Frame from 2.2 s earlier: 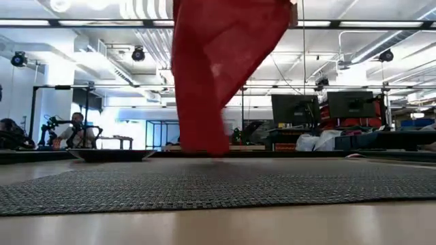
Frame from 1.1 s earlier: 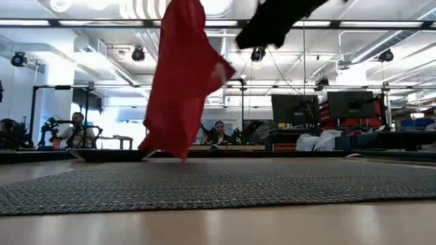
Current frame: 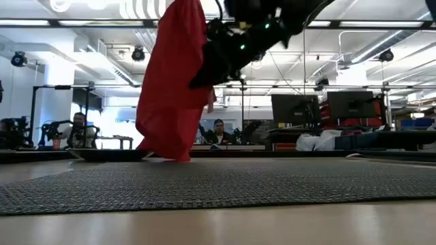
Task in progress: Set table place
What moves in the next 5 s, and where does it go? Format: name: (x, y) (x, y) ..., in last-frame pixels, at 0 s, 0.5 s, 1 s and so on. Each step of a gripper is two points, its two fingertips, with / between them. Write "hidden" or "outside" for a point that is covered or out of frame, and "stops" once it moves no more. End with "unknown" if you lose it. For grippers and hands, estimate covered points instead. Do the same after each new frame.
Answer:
red cloth napkin: (174, 84) (185, 83) (225, 68) (229, 77) (235, 79) (228, 86) (232, 149) (230, 193) (222, 197) stops
right gripper: (189, 86)/(195, 82) (221, 71)/(219, 67) (285, 10)/(283, 7) outside outside outside outside (354, 59)/(328, 65) (353, 103)/(324, 104) (342, 165)/(318, 158) (317, 168)/(305, 163)

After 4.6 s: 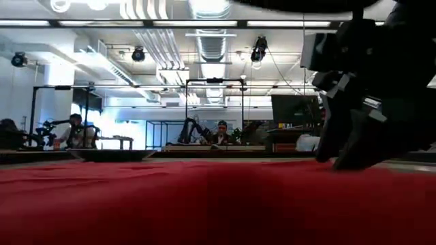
red cloth napkin: (218, 200) (220, 199) (227, 195) (235, 189) (235, 189) (250, 186) (247, 186) (227, 192) (225, 193) (221, 197) (221, 199)
left gripper: outside outside (117, 163)/(123, 159) (159, 136)/(163, 132) (161, 165)/(166, 161) (135, 114)/(140, 111) (81, 124)/(88, 121) (45, 153)/(53, 149) (129, 113)/(136, 106) (0, 182)/(4, 178) outside
right gripper: (335, 169)/(318, 161) (312, 168)/(302, 164) (305, 166)/(300, 163) (299, 159)/(295, 156) (279, 163)/(272, 160) (282, 161)/(277, 157) (283, 158)/(278, 155) (281, 157)/(276, 154) (279, 157)/(274, 154) (293, 165)/(287, 161) (293, 161)/(287, 159)

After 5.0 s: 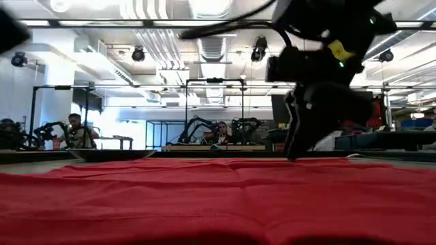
red cloth napkin: (221, 199) (221, 199) (221, 199) (221, 200) (221, 200) (221, 200) (219, 200) (218, 127) (209, 128) (204, 144) (211, 144)
left gripper: outside outside outside outside outside outside outside outside (65, 84)/(69, 81) (72, 98)/(77, 96) (75, 100)/(81, 97)
right gripper: (293, 161)/(287, 159) outside outside outside outside outside outside outside (340, 100)/(335, 97) (339, 119)/(334, 116) (354, 109)/(349, 106)

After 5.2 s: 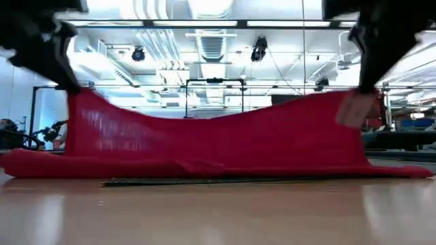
red cloth napkin: (215, 142) (218, 151) (221, 161) (219, 166) (215, 168) (211, 169) stops
left gripper: (74, 94)/(80, 91) (76, 109)/(82, 106) (77, 125)/(83, 121) (78, 127)/(84, 122) (42, 159)/(52, 154) (34, 155)/(46, 151) (76, 136)/(88, 134) (95, 153)/(108, 150) (104, 157)/(115, 154) (93, 160)/(107, 157) (83, 163)/(99, 160)
right gripper: (365, 94)/(360, 91) (357, 109)/(352, 106) (349, 124)/(344, 122) (335, 117)/(329, 112) (364, 158)/(352, 153) (356, 153)/(342, 149) (319, 137)/(307, 132) (310, 139)/(300, 135) (313, 142)/(301, 137) (323, 152)/(309, 147) (333, 163)/(318, 157)

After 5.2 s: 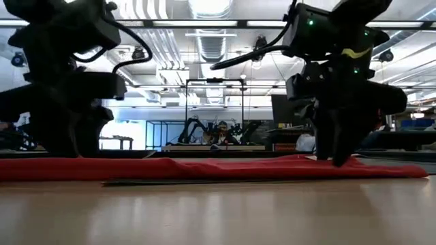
red cloth napkin: (211, 169) (211, 167) (212, 163) (216, 143) (223, 109) (223, 88) (227, 78) (219, 114) (211, 151) (208, 166) (209, 166)
left gripper: (79, 165)/(95, 161) (83, 165)/(97, 161) (87, 160)/(93, 157) (88, 133)/(94, 129) (99, 80)/(104, 75) (73, 52)/(79, 47) (21, 22)/(32, 17) (43, 52)/(60, 56) (65, 83)/(88, 94) (66, 108)/(87, 118) (54, 130)/(68, 131)
right gripper: (337, 167)/(321, 161) (335, 167)/(320, 162) (330, 158)/(323, 155) (332, 128)/(328, 123) (335, 87)/(332, 82) (372, 63)/(368, 57) (429, 38)/(425, 32) (392, 62)/(384, 62) (355, 87)/(344, 92) (345, 118)/(331, 121) (352, 153)/(336, 149)

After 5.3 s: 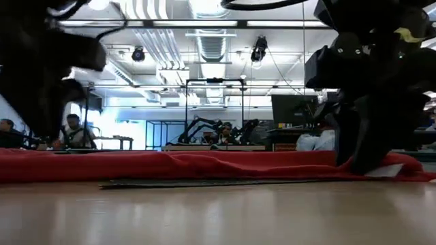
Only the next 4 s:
left gripper: (46, 143)/(56, 140) (42, 166)/(57, 162) (44, 166)/(56, 162) (54, 158)/(63, 155) (55, 152)/(64, 147) (53, 146)/(64, 140) (79, 155)/(90, 150) (60, 159)/(75, 156) (95, 125)/(105, 126)
right gripper: (356, 174)/(339, 166) (355, 174)/(339, 166) (349, 174)/(337, 165) (349, 174)/(338, 165) (354, 174)/(341, 162) (361, 173)/(345, 159) (301, 148)/(292, 140) (324, 158)/(309, 152) (281, 99)/(276, 95)

